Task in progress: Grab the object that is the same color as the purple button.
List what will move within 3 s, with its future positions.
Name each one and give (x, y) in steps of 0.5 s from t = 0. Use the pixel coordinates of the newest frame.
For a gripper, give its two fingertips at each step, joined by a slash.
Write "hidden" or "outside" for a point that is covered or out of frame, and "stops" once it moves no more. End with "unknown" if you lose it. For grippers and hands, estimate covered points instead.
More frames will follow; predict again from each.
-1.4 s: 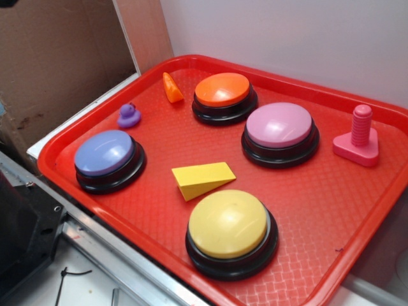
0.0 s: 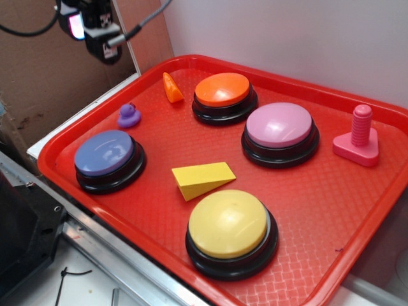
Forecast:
robot's right gripper: (86, 40)/(113, 59) (109, 78)/(129, 101) (112, 102)/(130, 123) (112, 111)/(130, 131) (113, 121)/(125, 133) (94, 82)/(109, 92) (45, 5)/(69, 8)

